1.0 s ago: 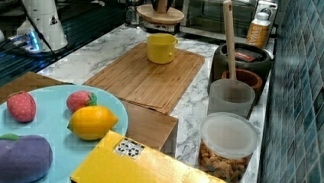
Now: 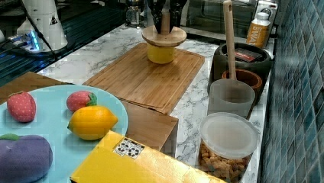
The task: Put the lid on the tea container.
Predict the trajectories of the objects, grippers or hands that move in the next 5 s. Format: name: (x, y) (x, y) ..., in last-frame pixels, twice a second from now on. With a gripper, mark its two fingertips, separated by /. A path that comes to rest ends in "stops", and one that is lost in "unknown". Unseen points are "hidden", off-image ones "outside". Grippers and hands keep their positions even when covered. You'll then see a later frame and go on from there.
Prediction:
round wooden lid with handle: (164, 35) (165, 29) (178, 23) (190, 17) hidden hidden (238, 25) (238, 29) (237, 36) (240, 39) (243, 43)
robot gripper: (159, 32)/(171, 31) (159, 27)/(171, 26) (171, 21)/(183, 19) (182, 14)/(195, 12) outside outside (233, 20)/(245, 20) (233, 24)/(245, 24) (232, 31)/(245, 30) (235, 35)/(247, 34) (238, 40)/(250, 37)

